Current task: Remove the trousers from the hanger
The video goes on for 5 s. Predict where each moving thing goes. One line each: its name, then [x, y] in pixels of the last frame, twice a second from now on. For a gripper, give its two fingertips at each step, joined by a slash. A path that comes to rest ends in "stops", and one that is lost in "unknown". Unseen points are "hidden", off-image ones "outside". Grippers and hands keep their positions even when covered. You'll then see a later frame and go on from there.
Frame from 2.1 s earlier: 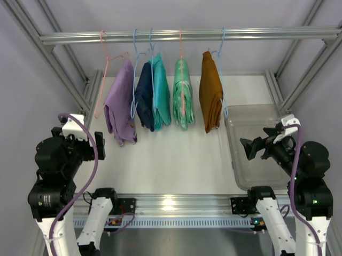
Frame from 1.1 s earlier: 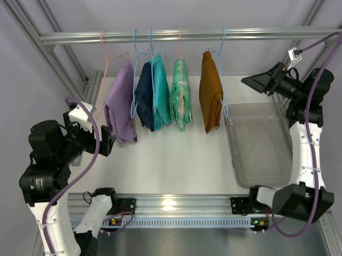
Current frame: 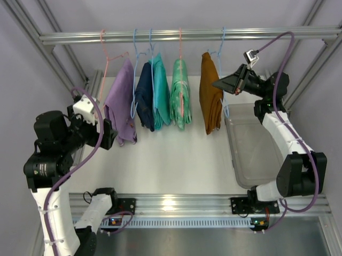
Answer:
brown trousers: [211, 93] [206, 95] [213, 90] [226, 92] [215, 99] [217, 105] [211, 108] [212, 109] [215, 107] [213, 101] [216, 100]
blue wire hanger: [220, 75] [220, 70] [230, 68] [245, 77] [236, 86] [230, 90] [225, 93] [225, 95] [225, 95] [224, 92] [225, 90]
robot's left gripper: [96, 122]/[117, 131] [94, 115]/[116, 123] [99, 110]/[120, 117] [121, 79]/[133, 84] [173, 68]/[180, 72] [214, 80]/[220, 77] [228, 88]/[234, 81] [232, 89]/[233, 88] [231, 92]/[231, 92] [232, 88]/[232, 88] [233, 86]/[233, 86]
robot's right gripper: [212, 83]/[212, 83] [214, 78]/[213, 78] [228, 74]/[228, 74] [238, 91]/[238, 91] [229, 98]/[229, 98] [219, 98]/[219, 98] [215, 103]/[215, 103] [214, 103]/[215, 102] [229, 107]/[245, 98] [225, 130]/[243, 120] [219, 126]/[235, 115]

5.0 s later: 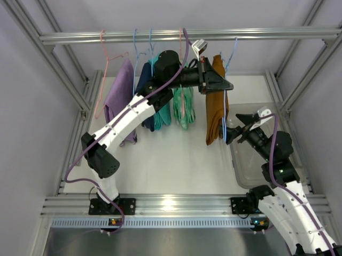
brown trousers: [216, 100] [214, 96] [212, 95] [216, 90] [219, 91] [234, 98] [253, 105] [274, 102] [303, 140] [299, 148] [281, 148]
blue wire hanger: [226, 90] [224, 88] [224, 87] [224, 86] [223, 89] [224, 94] [227, 96] [227, 96] [226, 97] stops
green tie-dye trousers: [183, 95] [181, 95] [182, 95] [181, 95] [181, 95] [182, 94] [181, 92] [182, 88] [181, 86] stops
robot's left gripper: [233, 86]/[233, 86] [232, 85]/[232, 85] [232, 84]/[232, 84] [232, 84]/[232, 84] [230, 89]/[230, 88] [225, 99]/[225, 99] [223, 104]/[223, 104] [223, 105]/[223, 105] [220, 106]/[220, 106] stops
robot's right gripper: [219, 125]/[235, 114] [216, 117]/[232, 108] [216, 114]/[231, 106] [223, 103]/[224, 103] [230, 99]/[230, 99] [244, 92]/[245, 91] [271, 95]/[272, 94] [297, 100]/[299, 99] outside [307, 134]/[309, 134] [293, 136]/[294, 136]

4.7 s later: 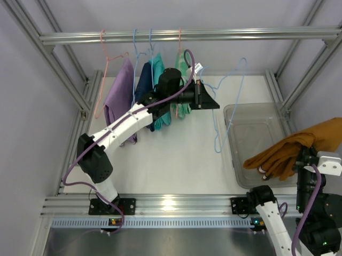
brown trousers: [294, 149] [270, 147] [261, 146] stops
blue wire hanger: [225, 98] [225, 99] [230, 106] [234, 115] [234, 112] [235, 108] [231, 111] [230, 117] [249, 110] [278, 77] [286, 72]
green tie-dye trousers: [181, 85] [181, 84] [182, 87] [181, 93] stops
robot's left gripper: [219, 107]/[219, 107] [219, 108]/[219, 108] [222, 113]/[222, 113] [232, 129]/[232, 129] [232, 118]/[232, 118] [234, 120]/[234, 120] [230, 118]/[240, 120] [212, 107]/[233, 115] [202, 89]/[224, 101] [184, 62]/[207, 73] [167, 58]/[191, 65]
robot's right gripper: [307, 139]/[309, 139] [271, 132]/[276, 132] [259, 118]/[284, 116] [240, 143]/[258, 129] [229, 145]/[240, 135] [226, 135]/[235, 127] [227, 130]/[228, 129] [233, 127]/[233, 127] [256, 118]/[257, 117] [276, 80]/[276, 80] [274, 65]/[275, 65]

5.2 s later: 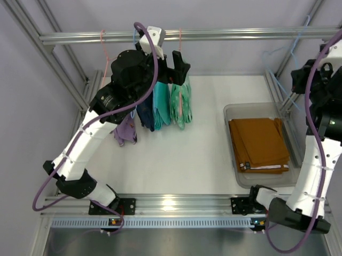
blue wire hanger: [289, 71] [315, 68] [311, 65] [307, 65] [304, 66] stops
green tie-dye trousers: [181, 94] [181, 94] [182, 94] [181, 94] [182, 94] [181, 94] [181, 94] [181, 94] [180, 90] [180, 83] [189, 88]
pink wire hanger: [181, 73] [181, 73] [181, 73] [181, 73] [181, 73] [181, 73] [181, 73] [180, 73] [180, 73] [182, 71] [193, 81]
robot's left gripper: [165, 58]/[188, 65] [158, 59]/[181, 65] [142, 56]/[165, 58] [149, 63]/[169, 65] [139, 62]/[159, 63] [108, 60]/[129, 58] [97, 71]/[118, 67] [99, 72]/[118, 66] [101, 74]/[120, 68] [108, 74]/[126, 69] [134, 71]/[146, 69]
robot's right gripper: [292, 71]/[293, 71] [321, 76]/[322, 76] [320, 72]/[320, 72] [317, 74]/[321, 74] [300, 84]/[325, 80] [250, 65]/[267, 55] [187, 87]/[193, 86] [171, 85]/[175, 88] [169, 84]/[169, 84] [171, 82]/[171, 82] [192, 91]/[192, 91]

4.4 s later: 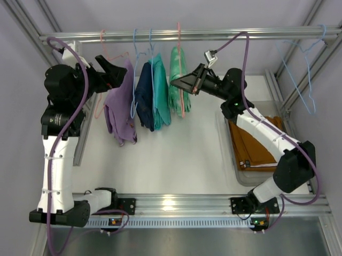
green tie-dye trousers: [179, 82] [188, 87] [196, 92] [195, 94] [204, 92] [207, 98] [206, 100] [206, 94] [209, 97] [209, 95] [209, 89]
pink wire hanger: [181, 70] [192, 79] [203, 89] [207, 93] [210, 94] [210, 98] [209, 97] [210, 90] stops
robot's left gripper: [107, 74]/[125, 69] [128, 70]/[140, 67] [183, 86]/[192, 87] [207, 90]/[212, 89] [217, 90]/[218, 89] [216, 93]/[217, 93] [216, 88]/[216, 88] [217, 84]/[217, 84] stops
robot's right gripper: [170, 82]/[170, 82] [190, 89]/[190, 89] [197, 102]/[197, 102] [198, 105]/[198, 105] [199, 106]/[199, 106] [209, 105]/[215, 100] [219, 121]/[235, 110] [209, 120]/[226, 108] [206, 115]/[223, 102] [208, 113]/[225, 98] [209, 107]/[225, 94]

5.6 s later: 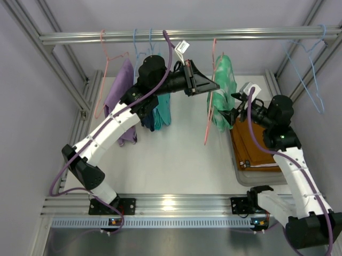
green tie-dye trousers: [222, 93] [216, 94] [214, 89] [210, 95] [210, 94] [220, 84] [232, 89] [259, 108] [285, 128] [301, 145] [286, 154]
pink wire hanger: [213, 91] [213, 93] [215, 93] [217, 93] [220, 92] [221, 89] [218, 95] [215, 100] [212, 105] [209, 107] [205, 103]
robot's left gripper: [219, 86]/[219, 86] [219, 88]/[220, 88] [223, 88]/[223, 88] [226, 89]/[226, 89] [229, 87]/[229, 87] [229, 84]/[229, 84] [221, 92]/[221, 92] [219, 100]/[219, 100] [214, 110]/[214, 110] [210, 107]/[210, 107] [207, 103]/[207, 103]
robot's right gripper: [219, 109]/[231, 95] [220, 111]/[231, 95] [220, 102]/[236, 87] [212, 109]/[225, 91] [212, 102]/[226, 90] [223, 88]/[224, 87] [240, 86]/[242, 85] [272, 92]/[273, 91] [333, 99]/[335, 98] [317, 137]/[320, 137] [305, 143]/[307, 143]

